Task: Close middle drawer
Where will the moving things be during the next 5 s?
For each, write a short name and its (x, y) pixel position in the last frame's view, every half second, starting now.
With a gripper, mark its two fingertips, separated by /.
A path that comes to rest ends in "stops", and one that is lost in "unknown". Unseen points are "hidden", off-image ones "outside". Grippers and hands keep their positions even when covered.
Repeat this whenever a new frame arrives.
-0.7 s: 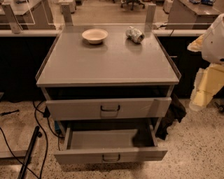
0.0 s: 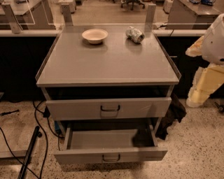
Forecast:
robot gripper with yellow fingers: (187, 53)/(190, 104) (182, 81)/(182, 102) (179, 103)/(178, 112) (177, 121)/(176, 128) (174, 139)/(174, 143) (171, 159)/(171, 163) (170, 165)/(170, 168) (166, 163)/(166, 167) (163, 162)/(162, 165) (154, 164)/(153, 167) (150, 166)/(150, 169)

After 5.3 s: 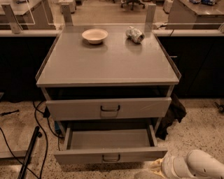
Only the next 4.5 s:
gray drawer with black handle: (110, 143) (110, 143) (110, 143) (110, 142) (110, 140) (110, 136) (110, 132) (110, 129) stops
robot gripper with yellow fingers: (149, 166)/(149, 169) (143, 164)/(143, 167) (139, 161)/(138, 164) (135, 158)/(135, 161) (134, 153)/(133, 156) (133, 147)/(133, 150) (132, 141)/(131, 144) (130, 137)/(130, 140) (128, 136)/(128, 139) (130, 144)/(130, 147)

